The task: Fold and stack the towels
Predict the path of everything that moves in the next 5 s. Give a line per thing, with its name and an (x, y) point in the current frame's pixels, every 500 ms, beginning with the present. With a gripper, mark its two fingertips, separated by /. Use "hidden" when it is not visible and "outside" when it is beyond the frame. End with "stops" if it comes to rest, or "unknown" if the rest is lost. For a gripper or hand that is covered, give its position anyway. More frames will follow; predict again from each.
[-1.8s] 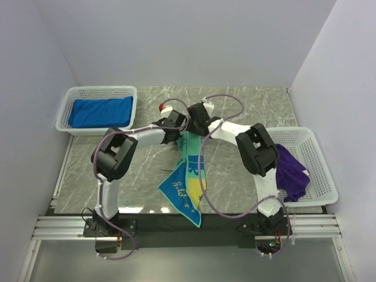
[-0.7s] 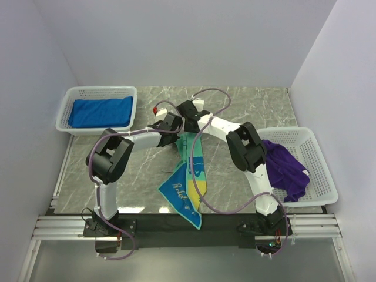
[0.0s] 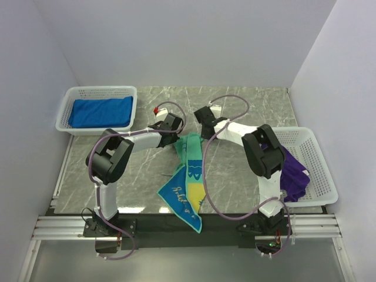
blue and green patterned towel: (187, 183) (187, 183) (187, 183) (187, 183) (187, 183) (192, 176) (198, 167) (189, 156) (189, 156) (189, 156) (188, 159)
robot's left gripper: (172, 140)/(172, 140) (172, 141)/(172, 141) (171, 141)/(171, 141) (171, 140)/(171, 140) (169, 138)/(169, 138) (166, 133)/(166, 133) (167, 127)/(167, 127) (159, 110)/(161, 110) (137, 87)/(156, 80) (110, 124)/(131, 116) (107, 127)/(129, 120)
robot's right gripper: (209, 136)/(209, 136) (186, 144)/(195, 144) (184, 155)/(192, 154) (185, 157)/(192, 156) (192, 159)/(193, 158) (225, 151)/(226, 151) (224, 146)/(232, 147) (209, 161)/(217, 160) (197, 170)/(205, 167) (176, 189)/(182, 183) (174, 203)/(179, 196)

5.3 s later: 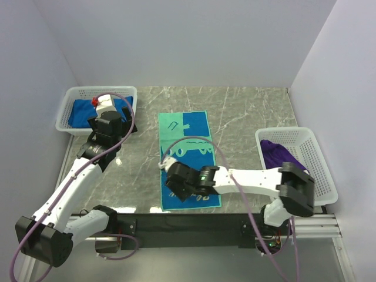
blue and green patterned towel: (188, 162) (188, 162) (188, 162) (188, 162) (190, 166) (192, 171) stops
robot's left gripper: (108, 127)/(130, 120) (118, 128)/(139, 123) (155, 130)/(174, 127) (164, 136)/(178, 134) (170, 145)/(184, 143) (165, 151)/(184, 150) (149, 138)/(169, 136) (147, 141)/(167, 140) (147, 141)/(166, 141) (153, 135)/(169, 135) (161, 131)/(169, 131)
robot's right gripper: (178, 194)/(184, 187) (208, 187)/(215, 183) (202, 133)/(207, 132) (198, 135)/(201, 135) (205, 145)/(208, 145) (208, 149)/(212, 148) (209, 130)/(214, 127) (208, 129)/(213, 126) (210, 129)/(214, 127) (211, 129)/(211, 129) (211, 129)/(211, 129)

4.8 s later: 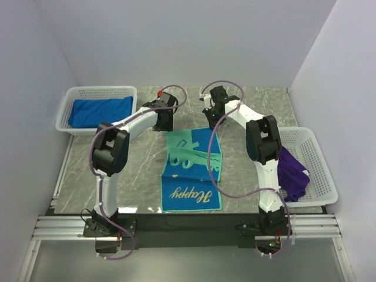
blue and green patterned towel: (192, 171) (192, 171) (192, 171) (192, 167) (191, 158) (191, 150) (191, 144) (191, 144) (191, 151) stops
robot's left gripper: (160, 131)/(169, 131) (163, 132)/(169, 132) (166, 131)/(170, 132) (169, 132)/(169, 132) (167, 128)/(167, 128) (164, 92)/(164, 92) (165, 102)/(165, 102) (162, 110)/(162, 110) (164, 141)/(164, 141) (163, 133)/(163, 133) (160, 147)/(160, 147)
robot's right gripper: (211, 129)/(211, 129) (211, 129)/(211, 129) (212, 130)/(212, 130) (212, 131)/(212, 131) (212, 127)/(212, 127) (212, 91)/(212, 91) (214, 102)/(214, 102) (216, 109)/(216, 109) (216, 137)/(216, 137) (216, 136)/(216, 136) (215, 145)/(215, 145)

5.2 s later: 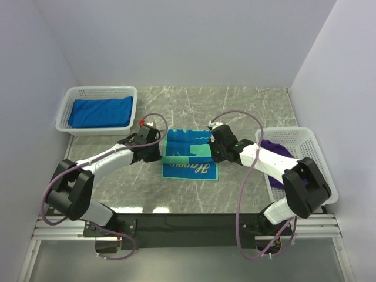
blue and green patterned towel: (190, 155) (189, 151) (188, 148) (187, 146) (187, 145) (187, 146) (187, 146) (188, 147) (188, 148) stops
robot's left gripper: (159, 158)/(159, 158) (160, 159)/(160, 159) (160, 163)/(160, 163) (159, 150)/(159, 150) (159, 141)/(159, 141) (159, 149)/(159, 149) (159, 159)/(159, 159) (159, 158)/(159, 158) (159, 153)/(159, 153) (159, 163)/(159, 163) (148, 167)/(162, 164)
robot's right gripper: (214, 157)/(214, 157) (213, 159)/(213, 159) (211, 161)/(211, 161) (211, 148)/(211, 148) (214, 138)/(214, 138) (214, 146)/(214, 146) (212, 154)/(212, 154) (213, 154)/(213, 154) (214, 150)/(214, 150) (214, 159)/(214, 159) (212, 163)/(219, 161)

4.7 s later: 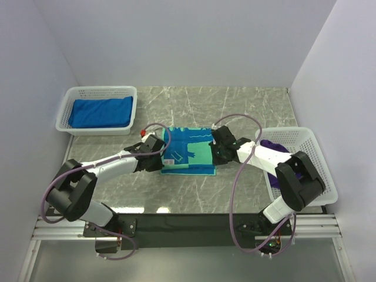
blue and green patterned towel: (188, 151) (188, 151) (188, 151) (188, 154) (186, 160) (186, 164) (185, 164) (184, 163) stops
robot's left gripper: (159, 167)/(160, 167) (149, 162)/(162, 158) (157, 168)/(162, 166) (158, 171)/(159, 170) (152, 187)/(158, 185) (160, 146)/(164, 144) (165, 147)/(166, 146) (163, 143)/(166, 141) (164, 138)/(166, 136) (158, 137)/(163, 134) (161, 141)/(168, 138)
robot's right gripper: (213, 163)/(215, 163) (211, 158)/(217, 157) (210, 169)/(211, 169) (208, 173)/(210, 173) (211, 179)/(213, 179) (198, 136)/(203, 138) (196, 141)/(200, 144) (201, 136)/(204, 138) (197, 129)/(200, 132) (203, 131)/(206, 134) (192, 138)/(196, 138)

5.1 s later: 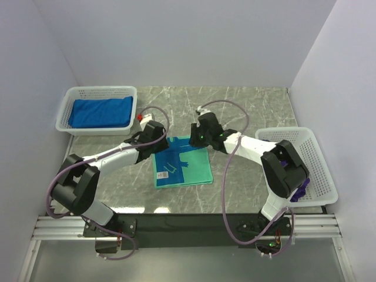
blue and green patterned towel: (182, 162) (184, 164) (189, 177) stops
robot's left gripper: (161, 146)/(168, 143) (161, 164)/(168, 163) (157, 172)/(172, 170) (137, 147)/(157, 146) (135, 149)/(155, 150) (133, 150)/(154, 151) (132, 150)/(152, 151) (139, 148)/(158, 150) (151, 149)/(163, 152) (155, 151)/(165, 153) (159, 153)/(165, 154)
robot's right gripper: (190, 143)/(194, 142) (198, 164)/(203, 163) (207, 173)/(217, 170) (211, 150)/(218, 145) (211, 148)/(215, 144) (210, 152)/(214, 148) (209, 154)/(213, 150) (210, 153)/(210, 153) stops

